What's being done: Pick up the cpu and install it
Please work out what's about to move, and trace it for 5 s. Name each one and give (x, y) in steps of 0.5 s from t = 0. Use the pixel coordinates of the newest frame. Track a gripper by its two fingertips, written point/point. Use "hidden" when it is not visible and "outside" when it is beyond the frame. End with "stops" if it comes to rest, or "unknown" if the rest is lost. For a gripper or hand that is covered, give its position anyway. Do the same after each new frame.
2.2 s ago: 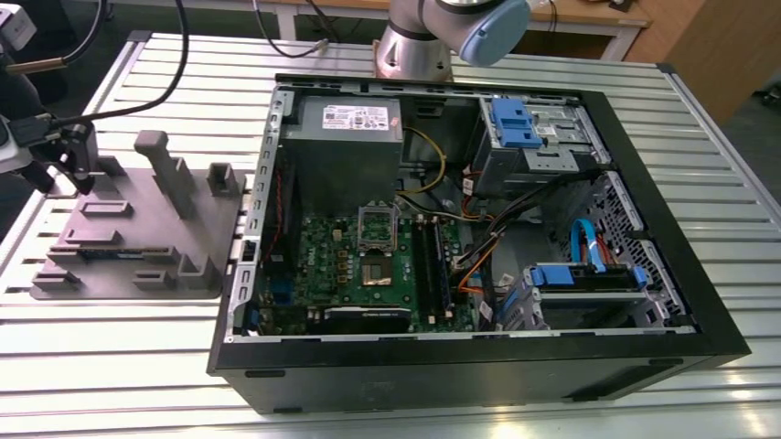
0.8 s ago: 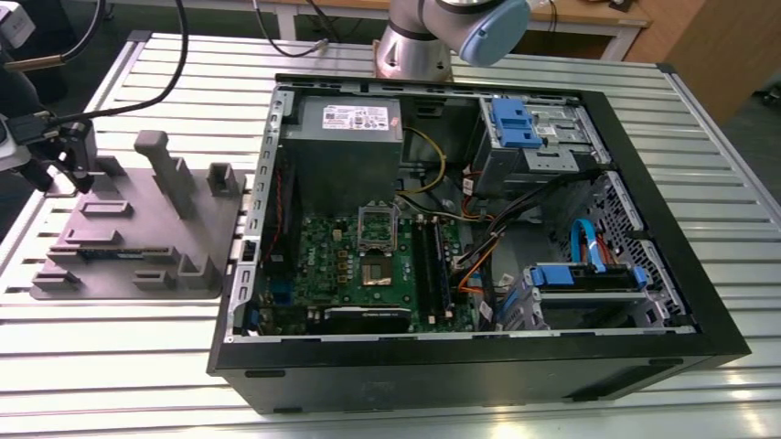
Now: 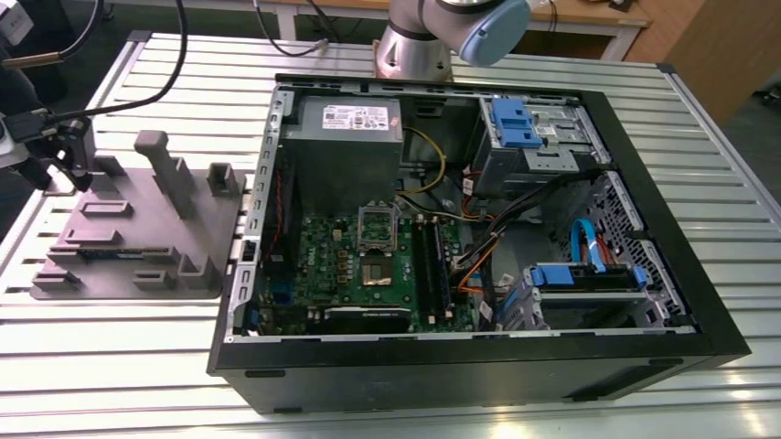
CPU chip: (57, 194) (57, 192) (56, 191) (55, 190) (52, 186) (50, 184) (49, 183) stops
gripper: (90, 196)/(56, 196) (89, 195)/(55, 195) (88, 194)/(54, 194) (87, 193)/(53, 193) (85, 191)/(51, 191) (82, 187)/(47, 187) stops

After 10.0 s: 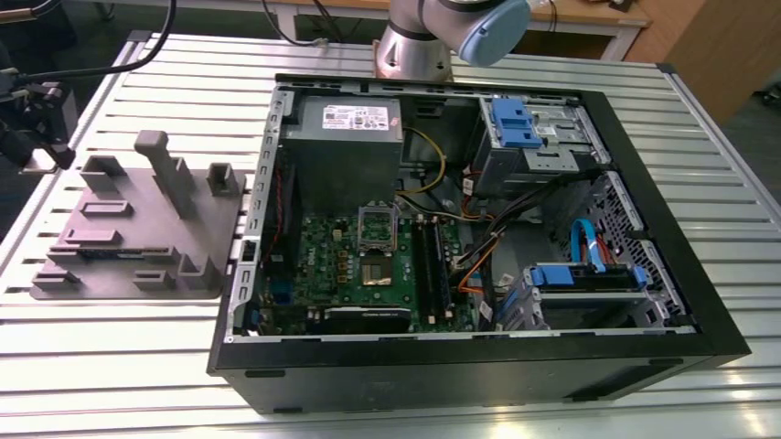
CPU chip: (37, 171) (36, 170) (35, 169) (35, 169) (34, 168) (32, 166) (31, 164) (29, 162) (28, 161) stops
gripper: (72, 174)/(36, 174) (72, 174)/(35, 173) (71, 172)/(34, 172) (70, 172)/(33, 171) (69, 171)/(32, 170) (68, 169)/(31, 169) (66, 167)/(29, 167) (65, 166)/(28, 165) (64, 164)/(26, 164) stops

